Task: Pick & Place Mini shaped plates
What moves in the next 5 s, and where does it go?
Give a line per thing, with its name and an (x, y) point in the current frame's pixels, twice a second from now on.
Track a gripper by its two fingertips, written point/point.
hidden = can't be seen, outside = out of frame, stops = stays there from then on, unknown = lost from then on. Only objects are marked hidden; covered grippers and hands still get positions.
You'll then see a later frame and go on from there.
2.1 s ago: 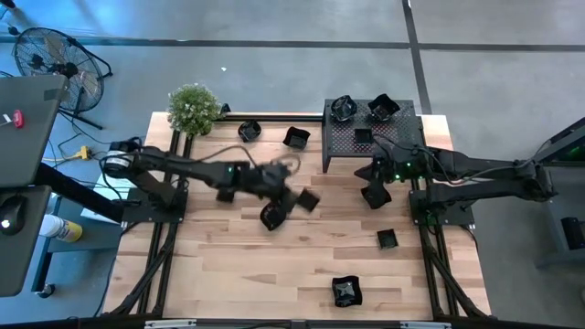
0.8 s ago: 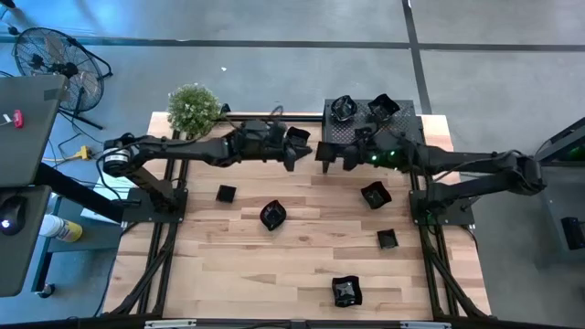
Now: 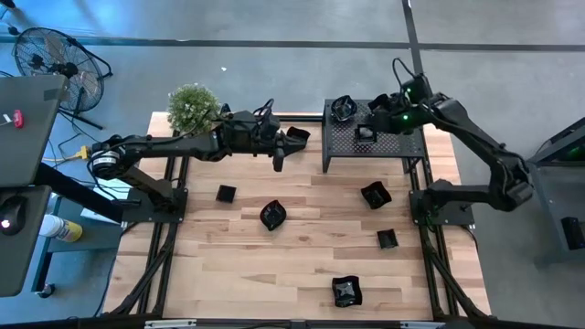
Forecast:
black wavy square dish: (376, 195) (376, 195) (376, 195) (376, 195) (376, 195) (375, 195) (371, 195) (363, 190) (357, 151) (379, 107) (380, 99)
robot's left gripper: (304, 144)/(305, 145) (303, 146)/(304, 147) (301, 151)/(301, 151) (285, 150)/(285, 150) (282, 155)/(282, 155) stops
robot's right gripper: (369, 130)/(370, 130) (368, 129)/(371, 130) (374, 127)/(375, 127) (374, 166)/(374, 166) (374, 202)/(375, 202) (378, 203)/(386, 206) (378, 204)/(379, 204) (371, 205)/(372, 205) (368, 155)/(368, 155) (395, 112)/(395, 112) (385, 112)/(386, 112)

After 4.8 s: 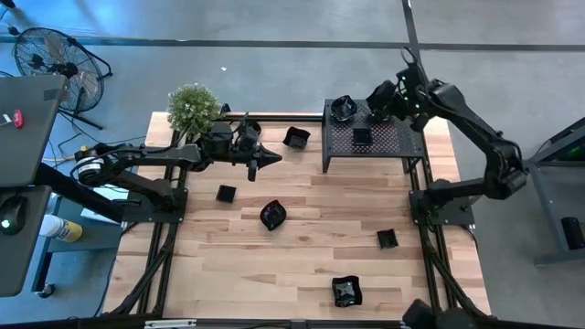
robot's left gripper: (282, 158)/(282, 158) (282, 158)/(282, 158) (282, 158)/(282, 158) (280, 158)/(280, 158) (271, 140)/(271, 140) (268, 172)/(268, 172) (265, 193)/(267, 197) (239, 186)/(241, 191) (230, 182)/(229, 187) (230, 188)/(229, 190) (233, 191)/(233, 191)
robot's right gripper: (387, 110)/(388, 111) (386, 110)/(388, 112) (385, 109)/(388, 110) (353, 125)/(353, 124) (350, 139)/(350, 139) stops

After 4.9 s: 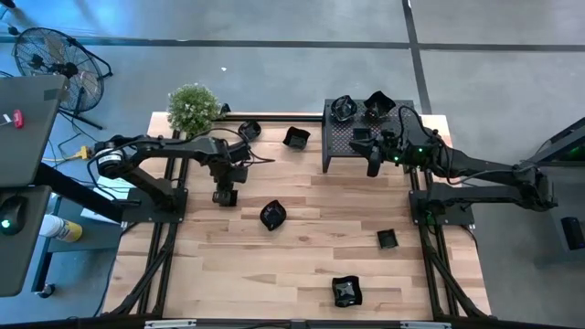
black square mini plate: (229, 198) (262, 191) (307, 192) (318, 199) (322, 200) (324, 203) (324, 203) (324, 203) (323, 203) (321, 201) (321, 182)
robot's left gripper: (231, 190)/(231, 191) (260, 183)/(260, 183) (300, 185)/(300, 185) (313, 192)/(313, 192) (315, 195)/(315, 195) (313, 201)/(317, 202) (297, 179)/(297, 179) (279, 162)/(279, 162) (280, 164)/(280, 164) stops
robot's right gripper: (349, 143)/(349, 143) (349, 144)/(349, 144) (349, 145)/(349, 145) (349, 146)/(349, 146) (348, 147)/(349, 147) (348, 154)/(348, 154) (349, 187)/(349, 187) (339, 202)/(343, 202) (327, 203)/(330, 203) (326, 203)/(326, 203) (328, 177)/(329, 177)

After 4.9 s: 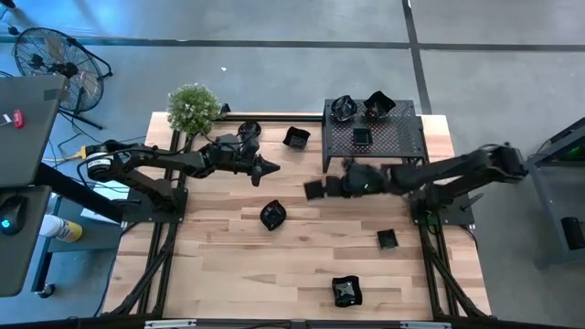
black square mini plate: (314, 190) (352, 148) (367, 132) (365, 133) stops
robot's right gripper: (321, 189)/(321, 189) (373, 137)/(373, 137) (372, 132)/(374, 133) (375, 132)/(376, 132) (374, 132)/(376, 132) (371, 133)/(372, 133) (371, 133)/(372, 133) (356, 159)/(356, 159) (343, 237)/(343, 237) (344, 281)/(344, 274) (346, 279)/(346, 276)

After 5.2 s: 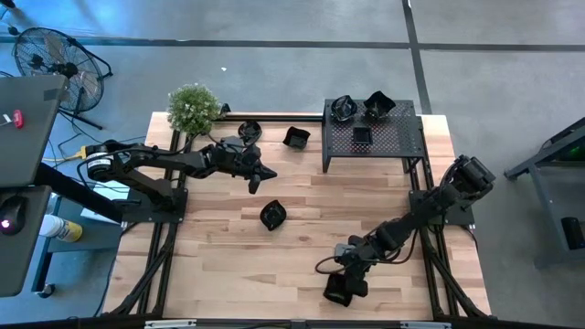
black wavy square dish: (339, 290) (338, 290) (337, 290) (335, 287) (334, 260) (338, 167) (356, 116) (373, 95) (378, 100) (379, 102) hidden
robot's left gripper: (277, 175)/(277, 175) (277, 175)/(277, 175) (277, 175)/(277, 175) (276, 176)/(276, 176) (276, 176)/(276, 176) (278, 168)/(278, 168) (280, 158)/(280, 158) (280, 158)/(280, 158) (281, 159)/(281, 159) (281, 159)/(281, 159) (267, 142)/(267, 142)
robot's right gripper: (345, 277)/(345, 277) (340, 261)/(341, 260) (345, 280)/(347, 271) (340, 279)/(341, 276) (338, 260)/(338, 260) (343, 165)/(343, 165) (370, 95)/(370, 95) (388, 90)/(388, 90) (389, 90)/(389, 89) (386, 94)/(388, 93) (343, 120)/(343, 120)

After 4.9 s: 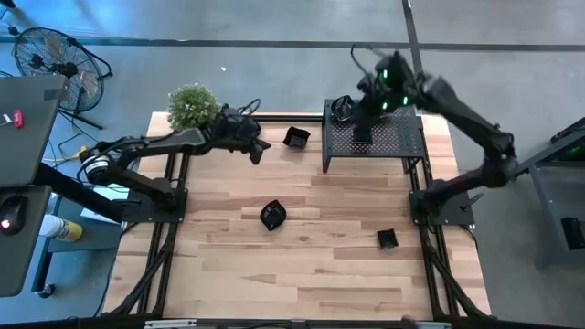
black rounded mini bowl: (250, 131) (250, 131) (250, 131) (250, 131) (249, 134) (266, 152) (304, 183) (322, 200) (321, 205) stops
robot's left gripper: (270, 146)/(270, 146) (256, 132)/(257, 133) (254, 132)/(259, 134) (253, 135)/(257, 137) (254, 137)/(254, 137) (263, 149)/(263, 149) (295, 192)/(295, 192) (310, 214)/(310, 214) (311, 207)/(308, 210) (292, 194)/(292, 194) (273, 177)/(273, 177)
robot's right gripper: (349, 111)/(349, 111) (336, 143)/(337, 143) (335, 151)/(335, 151) (335, 150)/(335, 150) (334, 148)/(334, 148) (334, 149)/(334, 148) (334, 154)/(334, 154) (334, 158)/(334, 158) (334, 159)/(334, 159) (339, 169)/(339, 168) (340, 185)/(340, 184)

